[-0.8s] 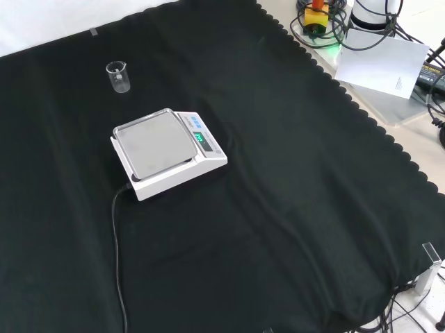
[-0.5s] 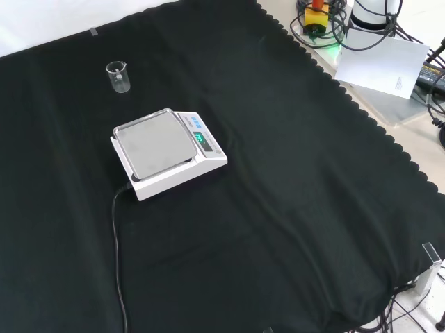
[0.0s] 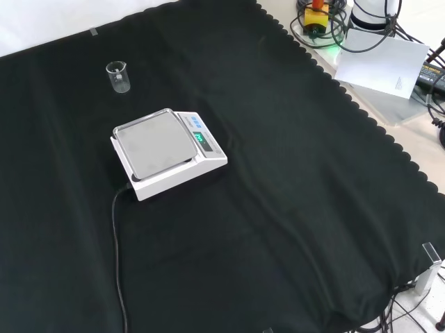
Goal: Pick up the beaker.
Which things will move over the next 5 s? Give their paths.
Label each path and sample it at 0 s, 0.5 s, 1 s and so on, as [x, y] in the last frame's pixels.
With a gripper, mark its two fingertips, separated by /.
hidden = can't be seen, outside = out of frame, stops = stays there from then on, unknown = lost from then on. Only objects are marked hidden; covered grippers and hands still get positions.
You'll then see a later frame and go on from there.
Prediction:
robot gripper: outside outside outside [140, 3]/[179, 12] [126, 14]/[163, 21] [115, 29]/[151, 33] [104, 44]/[138, 45] [92, 54]/[137, 56] [93, 58]/[136, 60] [91, 63]/[130, 63] [93, 70]/[130, 69]

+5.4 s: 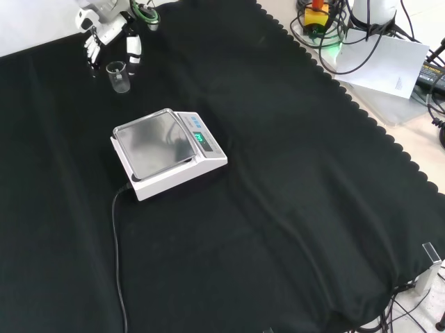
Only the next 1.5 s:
small clear glass beaker: [118, 77] [120, 77] [121, 75] [110, 62]
robot gripper: [95, 76]/[131, 75] [104, 77]/[132, 76] [109, 76]/[134, 75] [97, 62]/[124, 62]

